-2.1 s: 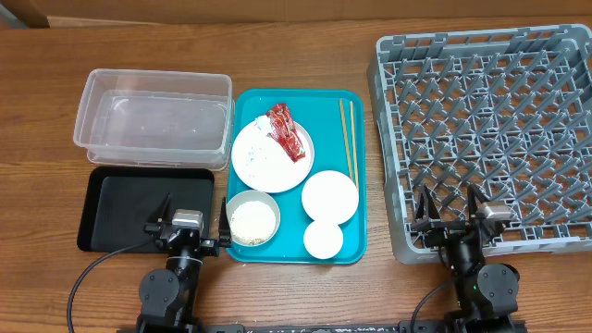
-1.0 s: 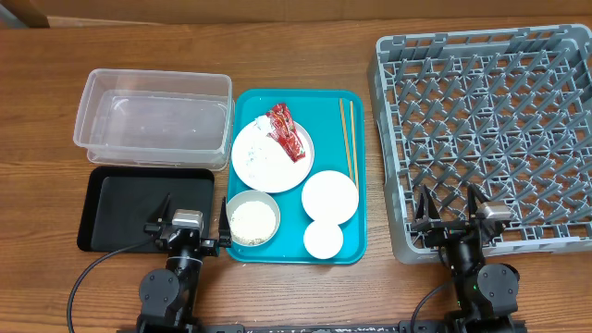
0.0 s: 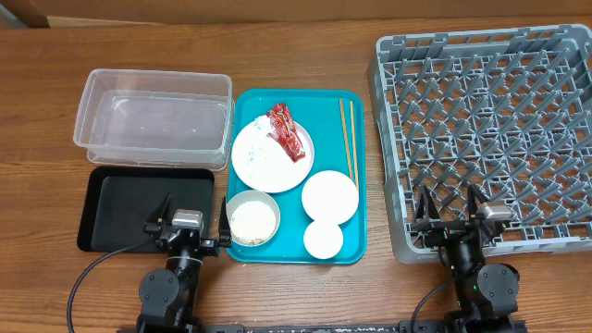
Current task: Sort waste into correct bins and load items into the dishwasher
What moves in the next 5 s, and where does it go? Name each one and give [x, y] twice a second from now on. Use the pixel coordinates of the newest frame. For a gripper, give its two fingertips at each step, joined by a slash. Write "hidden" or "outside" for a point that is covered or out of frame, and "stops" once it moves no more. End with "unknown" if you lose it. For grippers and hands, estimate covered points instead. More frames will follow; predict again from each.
robot's left gripper: [172, 193]/[222, 198] [172, 193]/[222, 198] [172, 193]/[222, 198] [172, 193]/[222, 198] [172, 193]/[222, 198] [172, 193]/[222, 198] [172, 193]/[222, 198] [172, 193]/[222, 198] [172, 193]/[222, 198] [206, 185]/[254, 210] [206, 181]/[255, 211]
robot's right gripper: [424, 186]/[470, 185] [424, 186]/[470, 185] [423, 186]/[470, 185] [423, 186]/[470, 185] [423, 186]/[470, 185] [423, 186]/[470, 185] [423, 186]/[470, 185] [423, 186]/[470, 185] [422, 187]/[468, 185] [400, 198]/[443, 184] [413, 193]/[460, 179]

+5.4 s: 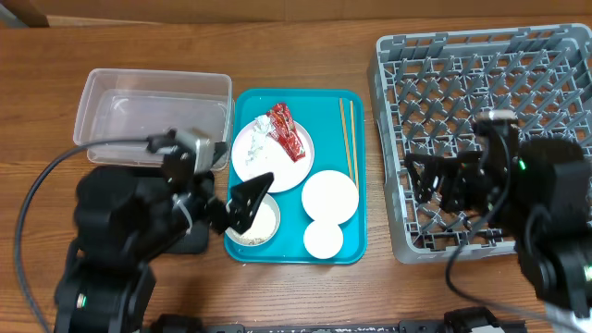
white cup: [323, 240] [323, 240] [323, 240] [323, 240] [322, 221] [321, 195] [320, 170] [360, 178] [415, 198] [437, 218] [432, 213]
robot's left gripper: [230, 146]/[272, 172] [260, 188]/[294, 191] [288, 213]/[314, 218] [303, 231]/[311, 233] [310, 192]/[311, 192] [308, 158]/[308, 158] [309, 159]/[309, 159] [309, 159]/[309, 160] [285, 165]/[310, 163] [278, 166]/[309, 166] [272, 178]/[310, 181]
robot's right gripper: [405, 158]/[454, 155] [390, 158]/[436, 155] [390, 161]/[435, 158] [390, 161]/[435, 158] [389, 160]/[432, 158] [344, 169]/[364, 139] [308, 183]/[318, 157] [310, 179]/[320, 154] [407, 171]/[435, 171] [423, 211]/[456, 228] [419, 188]/[459, 210]

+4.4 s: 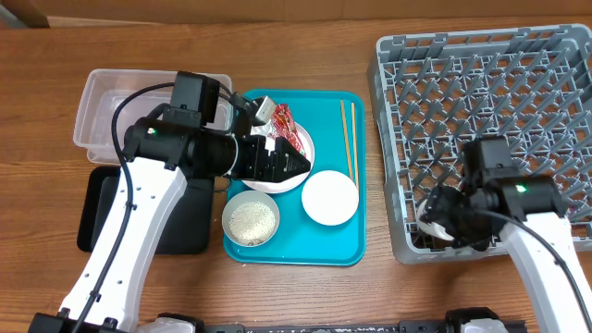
grey bowl: [253, 218] [253, 218] [253, 218] [253, 218] [223, 206] [204, 197] [190, 190] [185, 186] [205, 188] [239, 201] [255, 222]
white rice: [253, 222] [253, 222] [253, 222] [253, 222] [222, 211] [202, 213] [187, 220] [178, 223] stops
robot's left gripper: [277, 166]/[308, 165] [274, 174]/[311, 178] [254, 206]/[283, 206] [278, 223]/[279, 223] [257, 194]/[257, 194] [192, 179]/[192, 179] [180, 174]/[180, 174] [175, 174]/[175, 174] [199, 179]/[199, 179] [257, 199]/[257, 199] [277, 226]/[285, 227]
robot's right gripper: [425, 215]/[459, 231] [417, 199]/[457, 222] [419, 164]/[460, 179] [413, 165]/[453, 179] stops

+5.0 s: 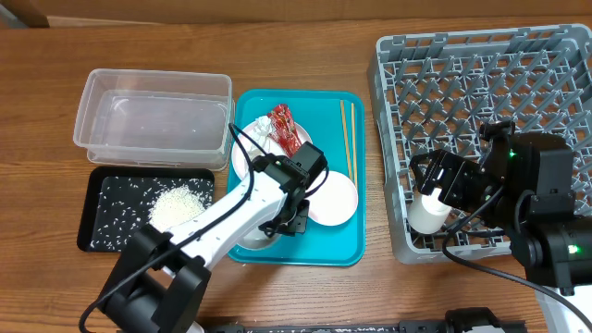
crumpled white napkin: [258, 141] hidden [258, 141] [230, 141] [194, 125] [187, 122] stops
red wrapper: [286, 132] [286, 132] [286, 132] [286, 132] [286, 132] [287, 141] [273, 145] [235, 130] [182, 128] hidden hidden
robot's left gripper: [277, 226]/[285, 227] [247, 133]/[285, 134] [258, 157]/[259, 157] [200, 100]/[200, 100] [193, 106]/[227, 99] [268, 125]/[290, 121] [280, 142]/[280, 142] [222, 96]/[222, 96] [161, 112]/[194, 101] [143, 140]/[205, 135] [144, 143]/[206, 139]

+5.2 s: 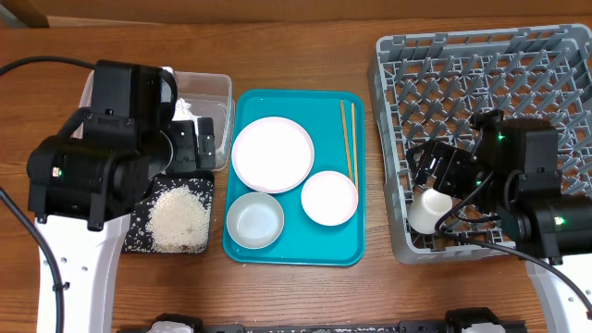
pale pink bowl: [329, 197] [329, 197] [329, 197] [329, 197] [329, 197] [329, 197] [329, 197] [329, 197] [327, 198] [331, 183] [396, 140]
robot's left gripper: [146, 142]/[207, 139] [147, 141]/[208, 138] [132, 163]/[197, 159] [143, 167]/[202, 167] [166, 196]/[217, 198] [183, 194]/[231, 200] stops
robot's right gripper: [409, 154]/[452, 168] [409, 154]/[452, 168] [409, 155]/[452, 168] [409, 155]/[452, 168] [409, 155]/[452, 168] [409, 155]/[452, 168] [409, 154]/[452, 167] [336, 184]/[376, 185] [333, 192]/[363, 190] [354, 195]/[354, 195] [445, 131]/[445, 131]

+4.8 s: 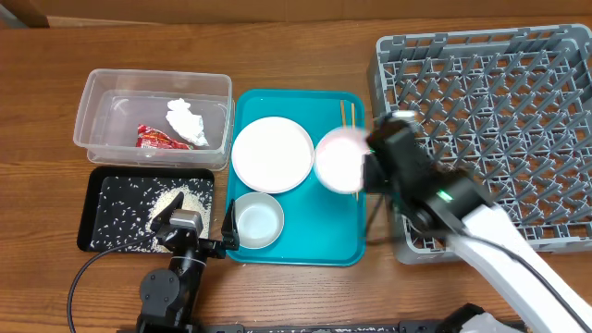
grey bowl: [255, 220] [255, 220] [255, 220] [255, 220] [255, 220] [255, 220] [256, 221] [299, 178] [478, 116] [584, 114] [567, 131]
pale pink bowl: [344, 160] [475, 110] [517, 118] [504, 135] [477, 145] [464, 154] [456, 162] stops
robot's right gripper: [386, 156]/[386, 156] [516, 117]/[517, 117] [536, 138]/[536, 138] [518, 144]/[518, 144] [471, 149]/[484, 150] [320, 155]/[346, 152] [276, 220]/[294, 217] [317, 200]/[317, 200] [551, 124]/[551, 124] outside [563, 148]/[563, 148]

